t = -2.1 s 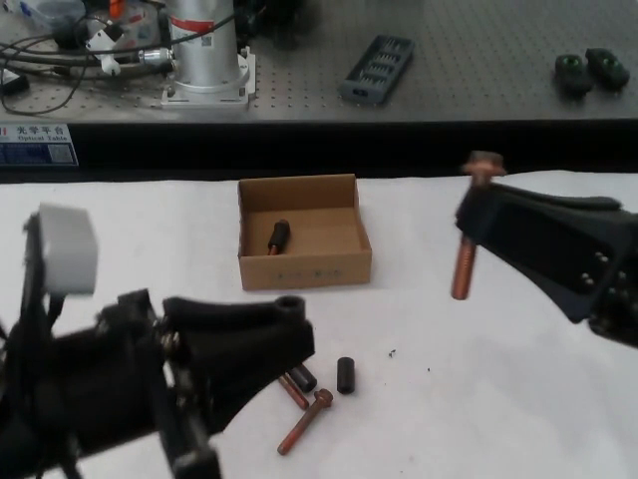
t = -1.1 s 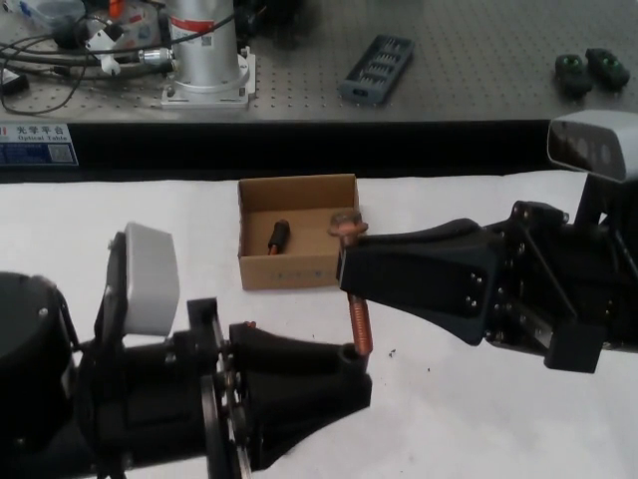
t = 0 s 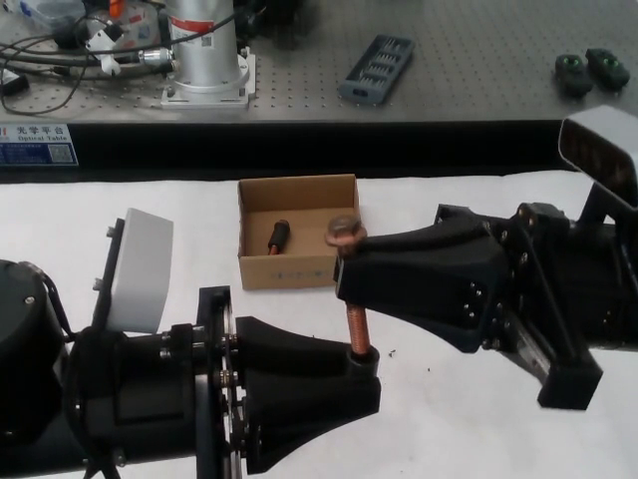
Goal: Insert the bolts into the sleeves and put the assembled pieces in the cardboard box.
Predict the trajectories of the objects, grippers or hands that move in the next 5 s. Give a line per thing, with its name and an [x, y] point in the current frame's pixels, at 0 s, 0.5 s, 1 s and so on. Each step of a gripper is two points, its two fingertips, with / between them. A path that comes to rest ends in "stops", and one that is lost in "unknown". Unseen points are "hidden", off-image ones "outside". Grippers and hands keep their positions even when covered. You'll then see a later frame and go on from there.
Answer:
copper flange bolt: [353, 286] [327, 300] [353, 282] [347, 261] [345, 280] [327, 292] [304, 255] [325, 187] [325, 187] [334, 178] [308, 207]
black sleeve: [363, 365] [346, 362] [357, 343] [352, 318] [346, 305] [325, 278] [307, 242] hidden hidden [337, 168] [309, 198]
robot's left gripper: [358, 299]/[364, 322] [354, 286]/[362, 309] [349, 274]/[358, 298] [338, 247]/[348, 271] [328, 222]/[339, 246] [305, 176]/[316, 201] [322, 126]/[323, 153] [352, 53]/[351, 79] [354, 67]/[352, 89] [360, 102]/[357, 119] [335, 122]/[334, 137]
robot's right gripper: [343, 276]/[341, 271] [315, 301]/[314, 294] [351, 277]/[349, 271] [359, 280]/[353, 262] [363, 267]/[358, 248] [423, 208]/[415, 193] [527, 170]/[526, 168] [568, 243]/[567, 242] outside outside outside

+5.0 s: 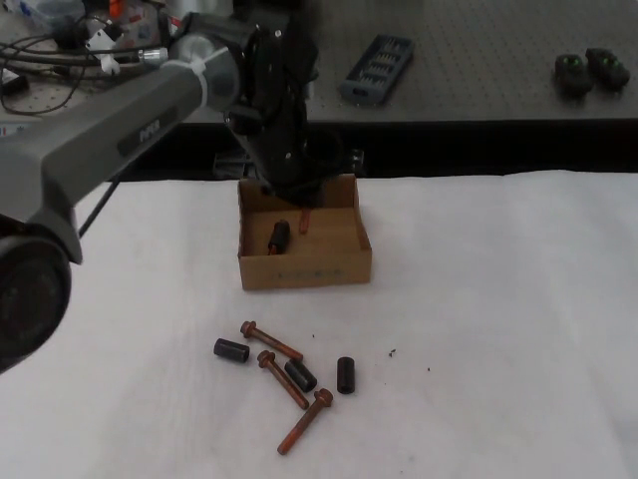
copper flange bolt: [308, 207] [306, 224] [308, 236] [313, 238] [313, 238] [313, 238] [313, 238] hidden hidden hidden hidden
black sleeve: [309, 198] [307, 218] [309, 232] [314, 235] [315, 235] [315, 235] [315, 235] hidden hidden hidden hidden
robot's left gripper: [335, 122]/[334, 137] [330, 159]/[329, 173] [330, 161]/[329, 181] [329, 120]/[328, 138] [224, 62]/[222, 82] [176, 122]/[174, 137] [101, 273]/[100, 291] [40, 323]/[40, 343] outside outside outside
robot's right gripper: outside outside outside outside [627, 264]/[630, 262] [460, 257]/[463, 256] [328, 250]/[330, 249] [261, 313]/[280, 295] [265, 334]/[280, 315] [255, 339]/[264, 325] [257, 349]/[265, 336]

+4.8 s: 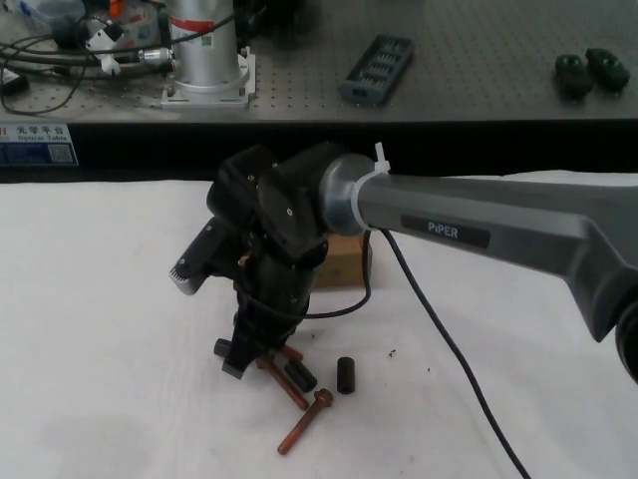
copper flange bolt: [272, 341] [273, 340] [265, 268] [384, 185] hidden hidden hidden hidden hidden hidden hidden
robot's left gripper: outside outside [52, 335]/[44, 356] [159, 282]/[145, 295] [243, 263]/[234, 266] [266, 281]/[242, 284] [291, 290]/[257, 291] [297, 291]/[263, 291] [290, 289]/[257, 289] [279, 286]/[258, 287] [279, 251]/[260, 258]
robot's right gripper: [256, 350]/[266, 335] [259, 343]/[262, 338] [250, 261]/[254, 258] [392, 167]/[397, 164] [601, 214]/[607, 210] outside outside outside outside outside outside

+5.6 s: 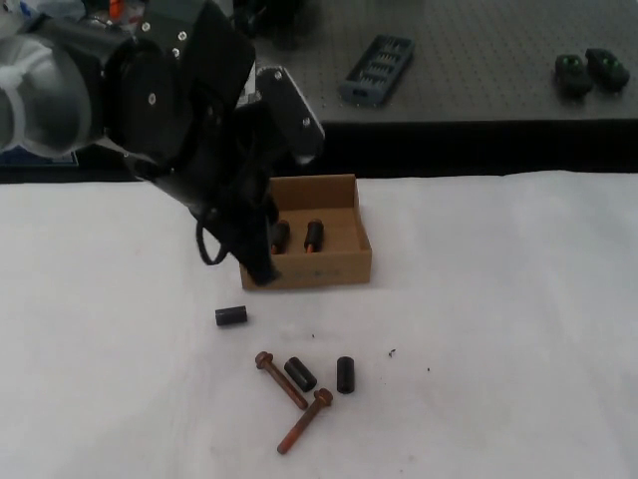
black sleeve: [231, 316] [231, 316] [231, 316] [231, 316] hidden hidden hidden hidden [333, 333] [345, 364] [359, 403]
robot's left gripper: [299, 128]/[280, 143] [265, 139]/[240, 159] [266, 204]/[242, 221] [272, 233]/[251, 245] [272, 259]/[252, 270] [268, 262]/[256, 270] [309, 184]/[299, 198] [350, 77]/[337, 98] [384, 233]/[374, 256] [341, 207]/[344, 243] [400, 284]/[401, 321]
robot's right gripper: outside outside outside outside outside outside outside outside outside outside [528, 239]/[529, 232]

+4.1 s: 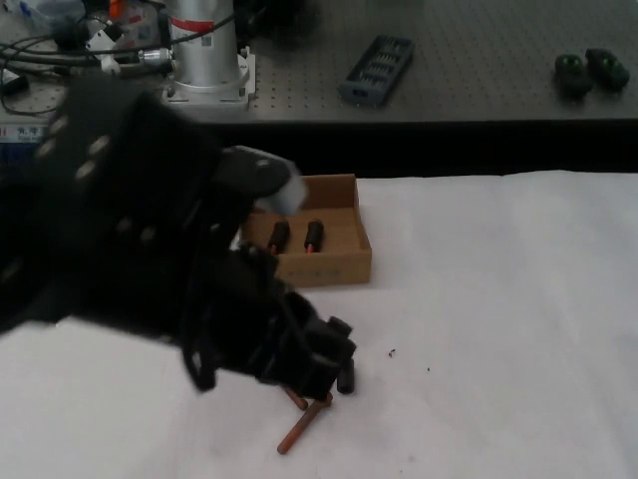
copper flange bolt: hidden hidden hidden [435, 239] [387, 294] [374, 306] [374, 297] [376, 289] [370, 292] [369, 321] [319, 296]
black sleeve: [333, 333] [348, 372] [362, 410] [377, 449] [371, 403] [369, 370] [368, 356] [372, 360] [371, 347] [371, 348] [321, 303]
robot's left gripper: [363, 219]/[357, 245] [365, 245]/[367, 281] [399, 282]/[400, 319] [396, 344]/[394, 366] [362, 287]/[368, 311] [336, 239]/[351, 268] [336, 240]/[352, 269] [336, 240]/[352, 269] [324, 222]/[344, 253] [324, 225]/[344, 255] [265, 148]/[287, 180]
robot's right gripper: outside [605, 139]/[606, 136] [515, 266]/[517, 258] [442, 217]/[443, 209] [379, 279]/[379, 268] [366, 288]/[367, 275] [385, 231]/[387, 218] [370, 269]/[371, 257] [367, 274]/[369, 262] [354, 336]/[364, 284] [398, 275]/[421, 226]

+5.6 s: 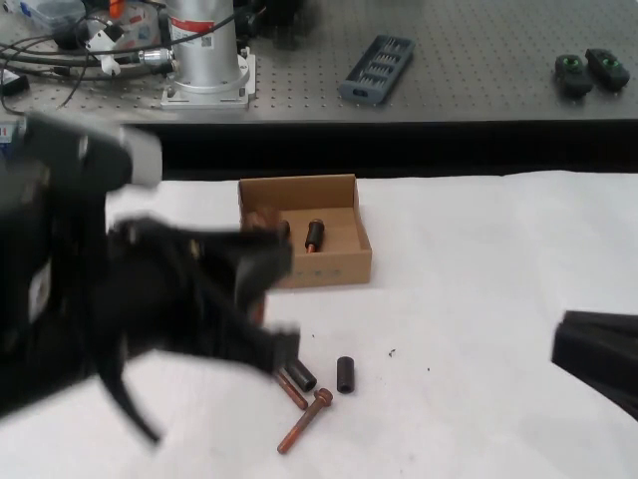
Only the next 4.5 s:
copper flange bolt: [259, 265] [296, 140] [330, 139] [309, 179] [292, 215] [294, 233] [297, 244] [300, 247] stops
black sleeve: [261, 249] hidden [334, 127] [312, 169] [294, 207] [294, 227] [297, 238] [300, 243] stops
assembled bolt and sleeve: [278, 238] [278, 238] [278, 238] [278, 238] [278, 239] [277, 240] [265, 240] [251, 238] [258, 237] [262, 237]
robot's left gripper: [260, 91]/[266, 123] [314, 16]/[315, 42] [354, 37]/[353, 57] [320, 105]/[320, 120] [315, 145]/[314, 159] [323, 158]/[322, 172] [318, 177]/[317, 190] [316, 155]/[316, 179] [286, 91]/[286, 98] [195, 86]/[194, 94]
robot's right gripper: [580, 340]/[583, 335] [602, 334]/[606, 330] outside outside outside outside outside outside outside [441, 372]/[445, 369]

